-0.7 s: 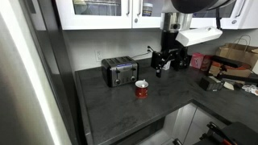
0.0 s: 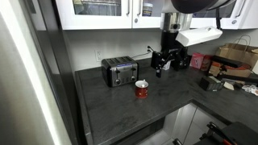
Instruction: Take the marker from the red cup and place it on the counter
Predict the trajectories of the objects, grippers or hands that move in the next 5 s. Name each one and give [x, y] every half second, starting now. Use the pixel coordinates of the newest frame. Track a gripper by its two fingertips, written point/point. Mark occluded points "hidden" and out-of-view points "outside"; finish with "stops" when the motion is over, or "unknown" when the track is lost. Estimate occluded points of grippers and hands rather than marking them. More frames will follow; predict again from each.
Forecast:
marker with white end: [142, 89] [142, 89] [142, 89] [142, 89] [142, 89] [142, 89] [142, 88] [142, 87] [144, 85] [152, 82] [160, 79]
gripper: [174, 70]/[159, 76] [165, 72]/[151, 75] [154, 79]/[141, 81] [148, 79]/[137, 80] [144, 82]/[138, 83] [144, 84]/[138, 85] [145, 88]/[140, 88] [143, 87]/[141, 87] [145, 84]/[142, 84] [150, 77]/[148, 78] [163, 79]/[160, 79]

